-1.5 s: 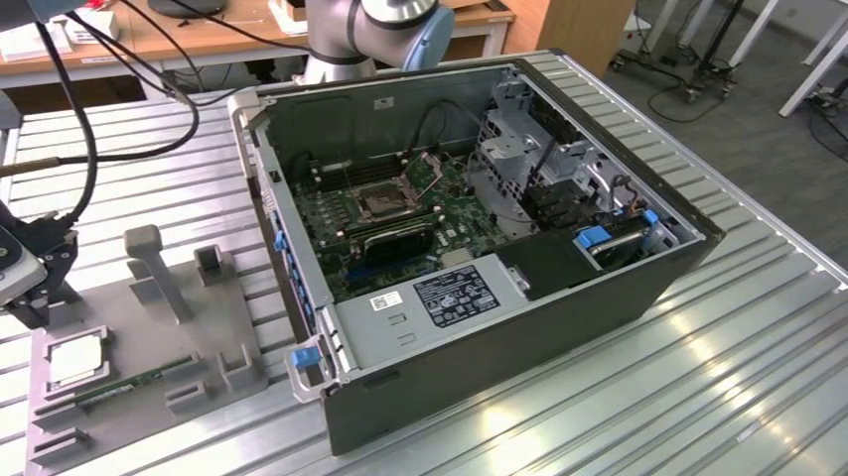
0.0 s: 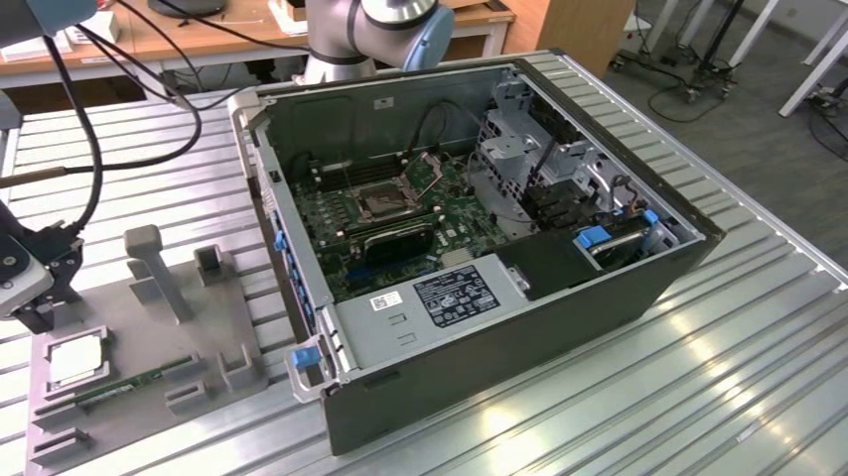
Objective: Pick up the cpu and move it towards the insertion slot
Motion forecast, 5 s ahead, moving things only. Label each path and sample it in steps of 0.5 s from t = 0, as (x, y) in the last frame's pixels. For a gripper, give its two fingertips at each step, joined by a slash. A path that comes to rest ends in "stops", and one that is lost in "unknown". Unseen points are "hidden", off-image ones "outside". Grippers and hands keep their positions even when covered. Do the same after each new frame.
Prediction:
gripper: (127, 380)/(126, 380) (128, 382)/(128, 382) (129, 383)/(129, 384) (130, 385)/(129, 386) (131, 390)/(130, 390) (133, 394)/(132, 394) (135, 397)/(134, 397) stops

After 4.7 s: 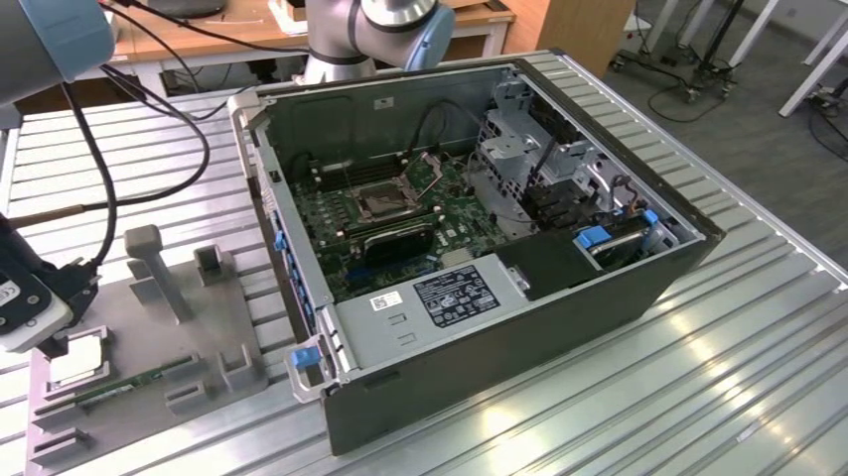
gripper: (137, 402)/(137, 402) (137, 402)/(137, 402) (137, 402)/(137, 402) (139, 402)/(135, 403) (149, 398)/(125, 407) (157, 394)/(115, 410) (167, 389)/(101, 413) stops

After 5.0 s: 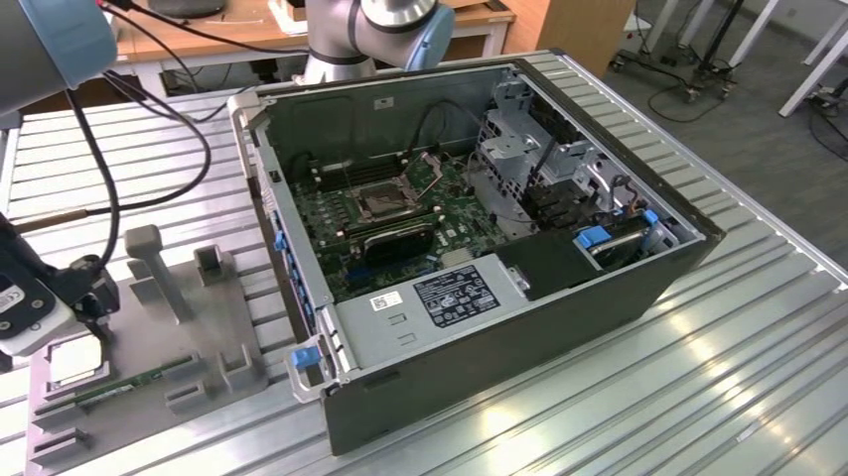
gripper: (172, 388)/(98, 416) (173, 389)/(99, 417) (173, 390)/(99, 417) (173, 390)/(99, 417) (174, 390)/(100, 418) (175, 392)/(101, 419) (176, 394)/(104, 421) (178, 396)/(106, 424) stops

